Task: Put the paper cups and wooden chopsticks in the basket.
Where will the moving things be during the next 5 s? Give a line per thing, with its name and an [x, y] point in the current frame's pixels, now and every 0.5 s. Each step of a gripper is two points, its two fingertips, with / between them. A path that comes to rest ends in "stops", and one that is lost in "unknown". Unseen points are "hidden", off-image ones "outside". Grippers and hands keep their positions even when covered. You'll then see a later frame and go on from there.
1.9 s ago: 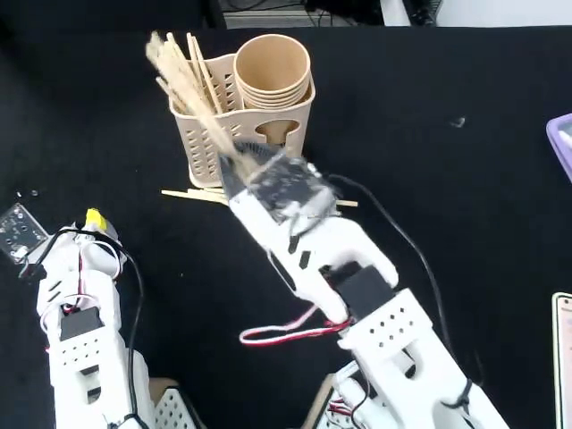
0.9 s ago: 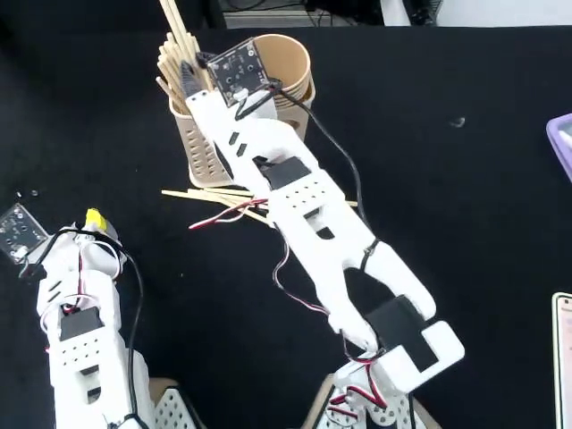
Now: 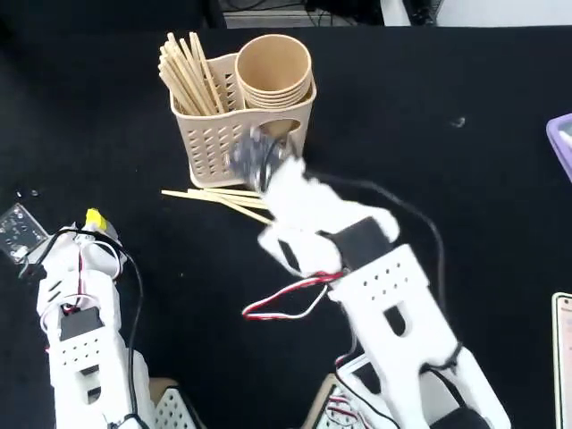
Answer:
wooden chopstick: [281, 197] [281, 197] [281, 197] [281, 197] [281, 197] [278, 201] [271, 214] [266, 224] [267, 226] [272, 229] [274, 230]
wooden chopstick: [237, 203] [237, 203] [237, 203] [237, 203] [237, 203] [236, 205] [235, 212] [234, 217] [234, 218] [229, 224] [225, 229]
wooden chopstick: [264, 202] [264, 202] [264, 202] [264, 202] [264, 202] [263, 204] [261, 214] [258, 222] [257, 223] [249, 231] [244, 236]
wooden chopstick: [273, 224] [273, 224] [273, 224] [273, 224] [273, 224] [272, 225] [269, 232] [264, 240] [264, 242] [259, 257] [256, 268]
right gripper: [259, 189]/[279, 177] [284, 212]/[316, 189] [310, 227]/[347, 201] [337, 212]/[373, 198] [353, 195]/[387, 190] [344, 203]/[375, 197] [326, 227]/[357, 217] [316, 246]/[346, 233] [287, 260]/[313, 238] [275, 275]/[299, 246] [279, 282]/[299, 256]

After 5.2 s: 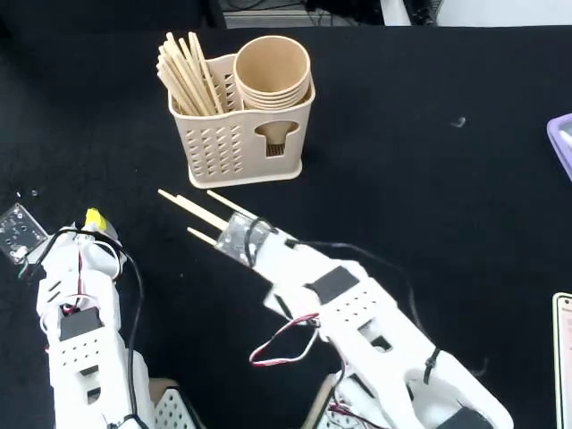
wooden chopstick: [225, 229] [223, 234] [220, 238] [217, 243] [219, 247] [219, 249] [214, 247] [205, 243] [205, 246] [208, 251] [211, 255]
wooden chopstick: [244, 236] [243, 237] [241, 238] [240, 240] [245, 250] [245, 257] [240, 257] [232, 255] [232, 258] [234, 262] [236, 265]
wooden chopstick: [256, 268] [251, 262] [247, 256] [243, 250] [255, 260] [263, 272] [265, 276] [263, 275] stops
right gripper: [279, 283]/[297, 259] [272, 275]/[287, 256] [265, 267]/[276, 252] [257, 258]/[266, 248] [259, 272]/[273, 253] [256, 281]/[272, 258] [253, 281]/[266, 262] [251, 276]/[259, 265] [250, 276]/[259, 264] [249, 278]/[260, 262] [248, 279]/[262, 260]

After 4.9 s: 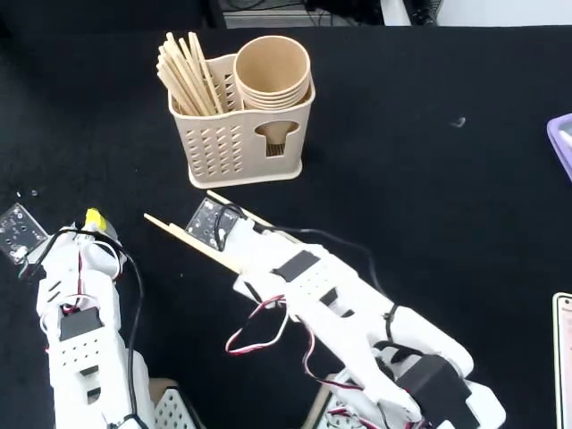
wooden chopstick: [236, 265] [236, 264] [236, 264] [234, 265] [234, 265] [234, 263] [234, 257] [232, 256] [218, 206] [201, 143] [199, 88]
wooden chopstick: [261, 273] [259, 270] [258, 269] [257, 272] [257, 272] [259, 270] [263, 265] [262, 264] [238, 214] [209, 150] [204, 92]
right gripper: [248, 279]/[262, 260] [248, 279]/[264, 260] [248, 280]/[265, 260] [248, 276]/[257, 265] [248, 267]/[265, 248] [242, 270]/[258, 251] [238, 266]/[252, 250] [238, 263]/[246, 252] [232, 223]/[240, 214] [224, 174]/[234, 165] [192, 83]/[206, 72]

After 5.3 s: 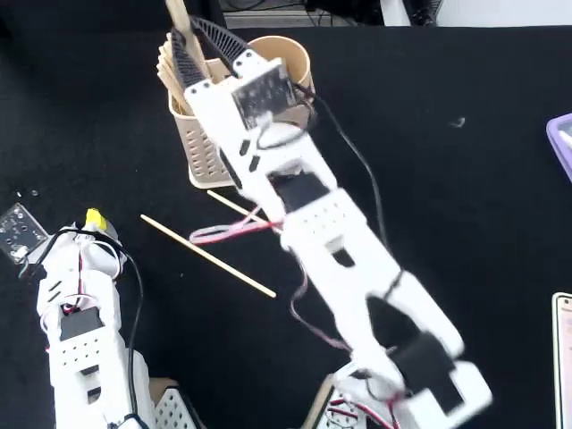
wooden chopstick: [274, 230] [274, 230] [274, 230] [274, 230] [274, 230] [263, 248] [230, 254] [198, 260] [197, 258] [192, 254] [192, 254]
wooden chopstick: [198, 55] [195, 59] [201, 100] stops
wooden chopstick: [201, 57] [198, 59] [210, 95] stops
right gripper: [173, 28]/[189, 16] [183, 52]/[198, 38] [198, 59]/[221, 41] [272, 217]/[298, 198] [305, 260]/[332, 241] [295, 277]/[315, 259] [266, 281]/[284, 262] [237, 285]/[254, 265] [231, 282]/[248, 263] [231, 272]/[245, 252] [217, 260]/[235, 237]

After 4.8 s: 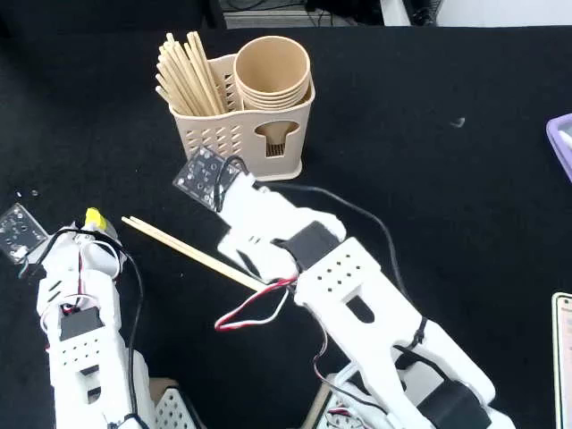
wooden chopstick: [192, 254] [192, 254] [192, 254] [198, 246] [179, 172] [184, 82] [190, 57] [199, 79] [210, 94] stops
wooden chopstick: [198, 254] [198, 254] [198, 254] [204, 247] [189, 174] [191, 83] [194, 57] [204, 79] [216, 93] stops
left gripper: [97, 220]/[92, 211] [83, 223]/[77, 214] [83, 223]/[77, 214] [83, 223]/[77, 214] [83, 223]/[77, 214] [83, 223]/[77, 214] [83, 223]/[77, 214] [83, 223]/[77, 214] [81, 227]/[74, 219] [96, 226]/[90, 219] [113, 233]/[108, 225]
right gripper: [227, 252]/[245, 229] [202, 272]/[219, 248] [203, 265]/[212, 255] [206, 257]/[214, 247] [197, 196]/[210, 184] [186, 91]/[202, 78] [176, 50]/[192, 40] [181, 56]/[198, 43] [244, 123]/[263, 111] [324, 203]/[338, 198] [344, 247]/[354, 244]

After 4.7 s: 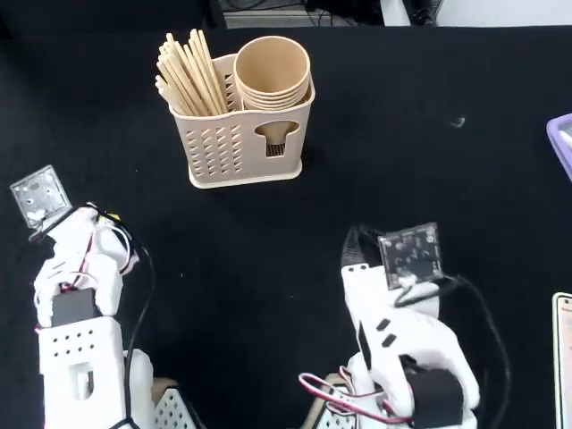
left gripper: [107, 223]/[101, 215] [116, 240]/[113, 231] [120, 282]/[125, 281] stops
right gripper: [351, 228]/[362, 224] [340, 260]/[349, 257] [350, 295]/[359, 293] stops

